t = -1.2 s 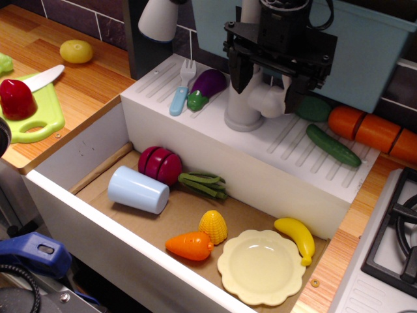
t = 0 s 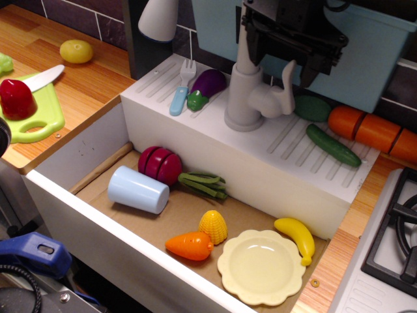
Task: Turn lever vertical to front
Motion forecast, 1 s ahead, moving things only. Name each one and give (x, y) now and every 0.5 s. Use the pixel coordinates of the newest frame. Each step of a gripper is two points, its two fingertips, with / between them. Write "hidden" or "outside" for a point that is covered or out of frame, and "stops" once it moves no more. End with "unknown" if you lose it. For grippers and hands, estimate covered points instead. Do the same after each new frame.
black robot gripper: (253, 64)/(303, 88) (274, 75)/(304, 88) (271, 85)/(291, 93)

